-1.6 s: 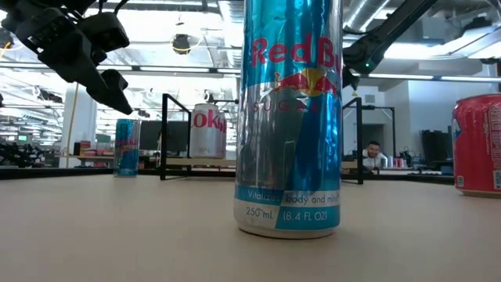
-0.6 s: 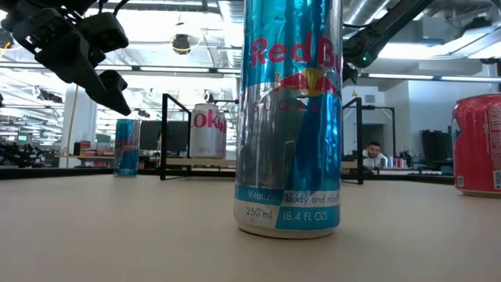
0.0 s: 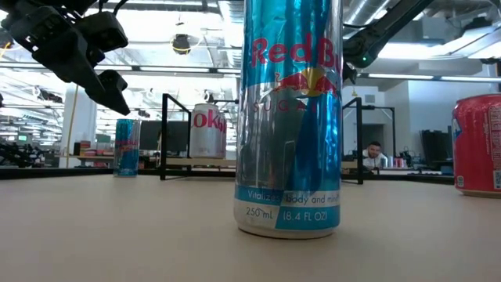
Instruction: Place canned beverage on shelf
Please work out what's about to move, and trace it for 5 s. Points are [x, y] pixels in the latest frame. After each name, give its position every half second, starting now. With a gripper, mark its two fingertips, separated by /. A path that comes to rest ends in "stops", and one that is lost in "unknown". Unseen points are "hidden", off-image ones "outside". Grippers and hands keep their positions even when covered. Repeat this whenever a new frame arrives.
red Fanta can: [484, 146] [484, 146] [484, 146] [484, 146] [484, 146] [484, 146] [484, 146] [484, 146] [469, 139] [412, 114] hidden
robot's left gripper: [128, 112]/[104, 92] [128, 112]/[104, 92] [128, 112]/[103, 92] [121, 109]/[88, 87] [121, 109]/[87, 87] [121, 109]/[87, 87] [121, 109]/[87, 87] [121, 108]/[87, 86] [121, 108]/[87, 86] [122, 108]/[90, 88] [123, 109]/[90, 89]
robot's right gripper: [270, 123]/[279, 123] [291, 72]/[298, 81] [366, 44]/[377, 66] [396, 18]/[406, 47] [398, 26]/[408, 52] [417, 56]/[437, 71] [465, 103]/outside [461, 125]/outside [460, 157]/outside [370, 106]/[376, 117] [328, 104]/[321, 108]

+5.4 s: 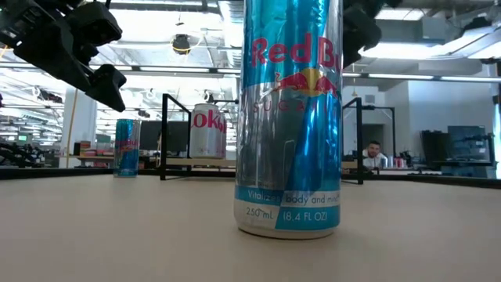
robot's right gripper: [302, 103]/[290, 105] [295, 128]/[278, 128] [313, 159]/[294, 157] [322, 155]/[309, 156] [298, 127]/[307, 137] [299, 130]/[325, 135] [306, 138]/[333, 139] [310, 129]/[326, 131] [292, 115]/[290, 115] [294, 120]/[288, 120] [294, 121]/[286, 120]

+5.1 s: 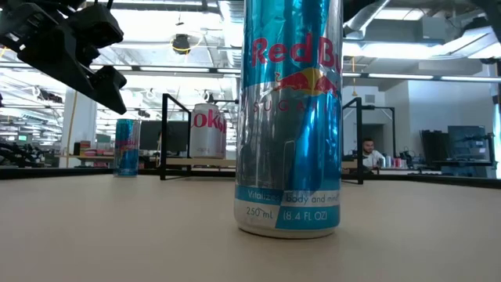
robot's right gripper: [293, 124]/[285, 123] [292, 129]/[284, 127] [296, 133]/[288, 128] [310, 134]/[306, 128] [323, 139]/[318, 139] [298, 134]/[298, 134] [296, 135]/[296, 134] [298, 108]/[297, 110] outside outside outside

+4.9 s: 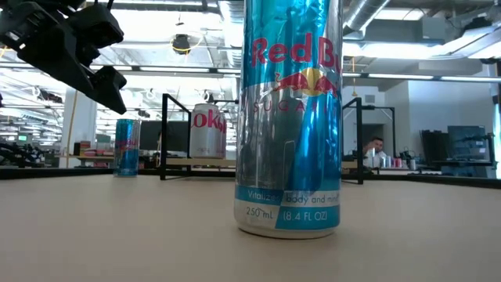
blue and silver Red Bull can: [290, 116] [290, 116] [292, 116] [294, 115] [297, 104] [304, 78] [312, 52] [316, 59] [318, 89] [319, 118] [320, 131]
robot's right gripper: outside outside outside/[266, 56] [280, 14]/[270, 66] [277, 32]/[272, 70] outside outside/[314, 10] [311, 37]/[307, 50] [312, 65]/[311, 73] [316, 105]/[316, 110] [309, 121]/[310, 124]

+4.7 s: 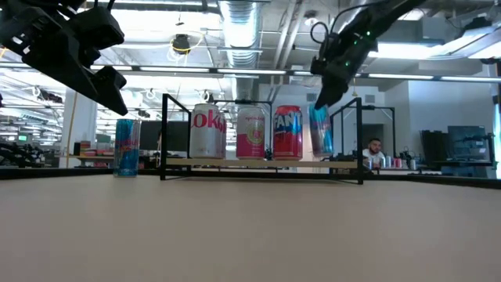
robot's left gripper: [126, 112]/[97, 96] [126, 112]/[97, 96] [126, 112]/[97, 96] [126, 113]/[97, 96] [125, 112]/[96, 96] [125, 112]/[96, 96] [125, 112]/[96, 96] [125, 113]/[96, 96] [125, 112]/[95, 96] [143, 69]/[137, 53] [119, 87]/[133, 89]
robot's right gripper: [314, 117]/[315, 121] [311, 122]/[311, 125] [313, 124]/[314, 127] [313, 126]/[314, 130] [314, 128]/[315, 131] [319, 124]/[320, 127] [317, 126]/[319, 128] [312, 122]/[314, 122] [299, 86]/[302, 88] [316, 44]/[317, 61] [357, 25]/[351, 39]

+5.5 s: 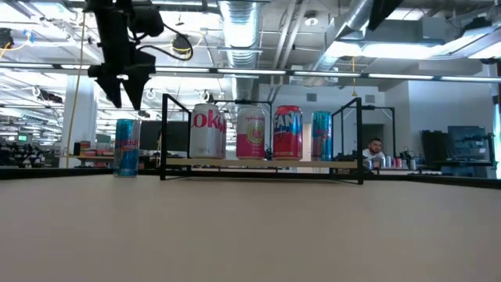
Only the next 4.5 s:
blue and silver Red Bull can: [127, 148] [127, 148] [121, 146] [111, 130] [154, 106] [235, 114] [255, 137] [254, 140] [250, 140] [249, 139]
robot's left gripper: [122, 107]/[138, 109] [125, 124]/[140, 129] [125, 128]/[136, 132] [108, 114]/[116, 116] [156, 89]/[159, 78] [255, 88]/[257, 81] [261, 112]/[262, 110] [263, 112]/[260, 109] [217, 79]/[208, 71] [161, 62]/[155, 53]
robot's right gripper: [384, 35]/[373, 45] [385, 35]/[373, 46] [376, 43]/[367, 50] [372, 43]/[365, 50] [377, 51]/[366, 57] [372, 52]/[365, 62] [361, 51]/[354, 60] [360, 51]/[353, 61] [320, 60]/[319, 72] [249, 65]/[264, 72]

